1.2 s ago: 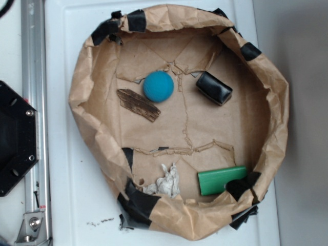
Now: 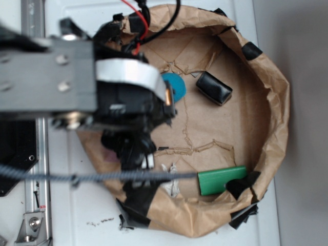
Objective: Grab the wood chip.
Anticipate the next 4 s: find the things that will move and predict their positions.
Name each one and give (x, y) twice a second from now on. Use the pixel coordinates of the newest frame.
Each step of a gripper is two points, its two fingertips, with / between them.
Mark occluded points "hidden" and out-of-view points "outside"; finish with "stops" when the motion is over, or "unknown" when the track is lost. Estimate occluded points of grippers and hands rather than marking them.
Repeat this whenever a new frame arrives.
blue ball: (171, 88) (170, 88) (170, 88) (171, 89) (173, 90) (175, 92) (177, 98) (173, 88) hidden
black robot gripper: (137, 76)/(145, 148) (137, 75)/(145, 139) (137, 73)/(145, 131) (141, 74)/(147, 129) (146, 76)/(151, 130) (151, 80)/(153, 129) (150, 94)/(151, 116) (143, 93)/(145, 116) (160, 88)/(163, 114)

